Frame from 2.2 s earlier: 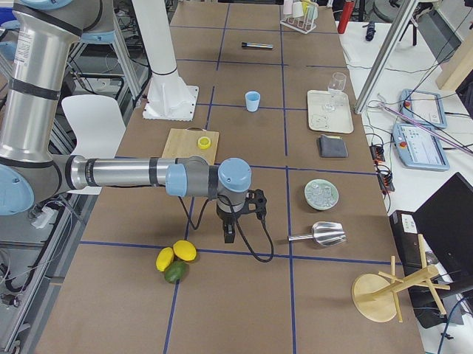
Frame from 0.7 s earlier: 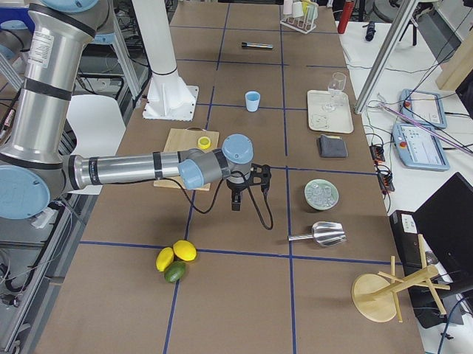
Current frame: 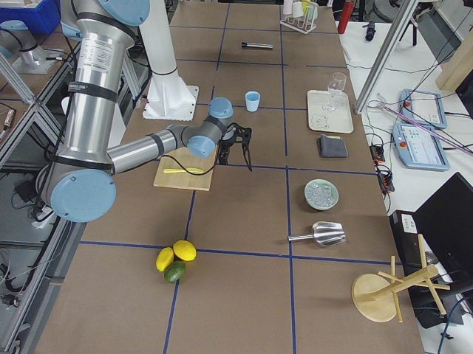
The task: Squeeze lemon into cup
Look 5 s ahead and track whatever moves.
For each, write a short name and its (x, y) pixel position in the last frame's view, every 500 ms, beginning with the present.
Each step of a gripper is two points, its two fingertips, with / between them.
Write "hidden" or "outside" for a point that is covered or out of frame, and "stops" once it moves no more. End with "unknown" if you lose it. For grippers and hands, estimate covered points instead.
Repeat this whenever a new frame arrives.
robot's right gripper: (230, 147)/(226, 165) (216, 133)/(212, 148) (211, 129)/(206, 143) (207, 133)/(203, 146) (206, 137)/(202, 149) (206, 139)/(203, 148) (206, 138)/(203, 147) (205, 139)/(203, 145) (205, 139)/(203, 145) (205, 138)/(202, 144) (205, 135)/(203, 141)

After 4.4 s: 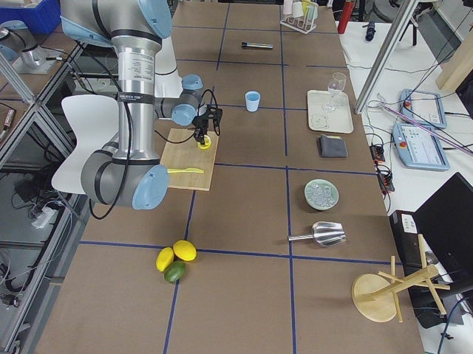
yellow lemon slice: (205, 140) (205, 138) (206, 136) (209, 126) (223, 104) (234, 96) (245, 91) (252, 87) hidden hidden hidden
robot's left gripper: outside outside outside/(257, 0) outside/(257, 0) outside/(256, 0) outside/(255, 0) outside/(255, 0) outside outside outside/(255, 0) (262, 7)/(260, 11)
robot's right gripper: (205, 138)/(203, 144) (205, 136)/(202, 142) (206, 131)/(203, 137) (210, 121)/(208, 128) (222, 101)/(220, 108) (240, 88)/(237, 94) (250, 84)/(247, 90) (253, 85)/(250, 91) (255, 84)/(250, 93) (255, 83)/(250, 94) (251, 96)/(246, 110)

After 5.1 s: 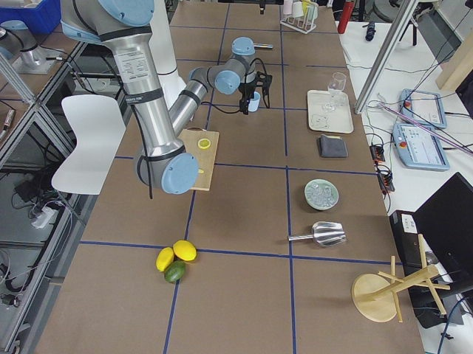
metal muddler with black tip: (257, 46) (257, 46) (257, 46) (257, 46) (257, 45) (257, 42) (257, 44) (259, 51) (261, 59) (261, 70) hidden
robot's left gripper: (263, 10)/(261, 15) (265, 28)/(264, 35) (265, 40)/(264, 47) (264, 44)/(263, 50) (264, 47)/(264, 49) (268, 43)/(267, 45) (261, 51)/(258, 52) (264, 57)/(260, 58) (268, 56)/(264, 57) (269, 65)/(266, 66) (265, 75)/(262, 77)
robot's right gripper: (251, 101)/(246, 116) (251, 129)/(249, 145) (249, 138)/(248, 155) (249, 138)/(248, 155) (249, 137)/(248, 154) (248, 137)/(247, 153) (248, 136)/(247, 153) stops

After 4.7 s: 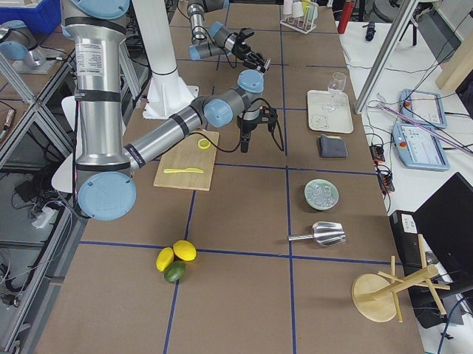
metal muddler with black tip: (261, 75) hidden hidden hidden (259, 62) (261, 61) (264, 60) (263, 52) (260, 44) (255, 43) (251, 43)
robot's left gripper: (268, 69)/(265, 71) (264, 78)/(261, 80) (262, 82)/(259, 84) (262, 76)/(259, 79) (264, 58)/(260, 60) (269, 59)/(265, 62) (277, 57)/(275, 59) (271, 49)/(270, 51) (265, 42)/(264, 45) (257, 44)/(257, 47) (258, 44)/(257, 47)
robot's right gripper: (246, 134)/(244, 151) (246, 134)/(243, 152) (246, 134)/(243, 152) (246, 134)/(243, 152) (245, 136)/(243, 153) (244, 139)/(242, 156) (244, 139)/(241, 157) (243, 143)/(241, 161) (242, 150)/(240, 168) stops

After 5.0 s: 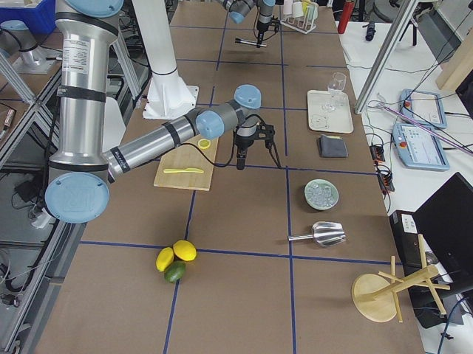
robot's left gripper: (258, 44)/(257, 47) (262, 46)/(261, 48) (264, 47)/(264, 50) (264, 47)/(264, 49) (264, 47)/(264, 50) (265, 45)/(264, 50) (279, 22)/(277, 29) outside/(279, 1) outside/(267, 2) outside/(263, 1) outside
robot's right gripper: (242, 150)/(240, 169) (242, 150)/(240, 168) (241, 150)/(240, 168) (241, 149)/(240, 168) (241, 149)/(239, 167) (241, 148)/(239, 166) (245, 152)/(242, 171) (245, 180)/(245, 201) (243, 205)/(243, 229) (242, 209)/(242, 234) (246, 209)/(247, 234)

